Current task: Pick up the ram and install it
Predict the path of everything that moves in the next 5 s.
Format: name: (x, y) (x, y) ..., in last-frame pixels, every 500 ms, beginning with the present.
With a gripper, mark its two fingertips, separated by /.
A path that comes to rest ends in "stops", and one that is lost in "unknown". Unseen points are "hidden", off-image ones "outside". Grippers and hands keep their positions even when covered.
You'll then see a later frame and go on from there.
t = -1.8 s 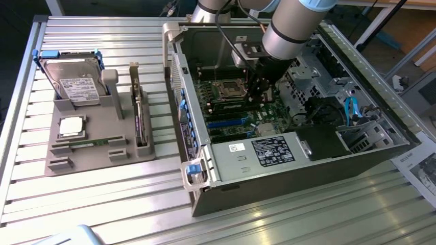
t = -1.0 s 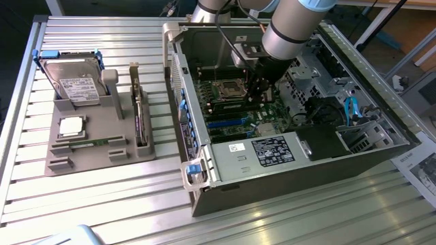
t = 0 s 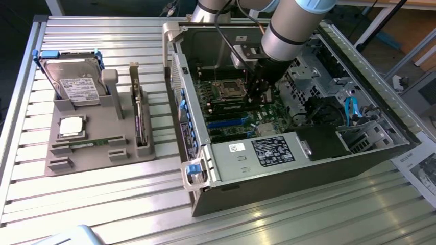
black robot gripper: (244, 106)/(243, 103) (244, 107)/(243, 103) (244, 106)/(243, 102) (245, 105)/(244, 101) (247, 101)/(246, 96) (249, 95)/(248, 90) (252, 89)/(251, 84) (255, 84)/(254, 80) (258, 78)/(258, 73) (261, 71)/(260, 67) (262, 69)/(262, 64)

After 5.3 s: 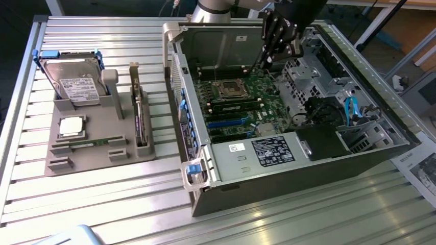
black robot gripper: (263, 67)/(262, 63) (263, 67)/(262, 63) (263, 67)/(262, 63) (262, 66)/(262, 64) (262, 66)/(262, 64) (264, 66)/(263, 64) (268, 66)/(267, 64) (273, 66)/(272, 64) (276, 67)/(275, 65) (274, 71)/(273, 69) (272, 76)/(271, 74)

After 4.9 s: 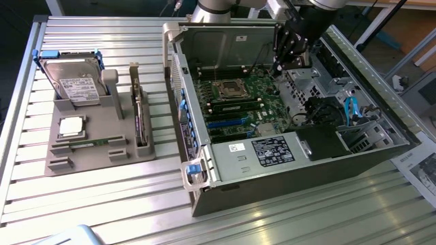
black robot gripper: (272, 75)/(272, 73) (270, 80)/(269, 78) (268, 85)/(267, 83) (266, 89)/(265, 87) (264, 92)/(263, 90) (263, 95)/(262, 92) (261, 97)/(261, 95) (260, 100)/(259, 97) stops

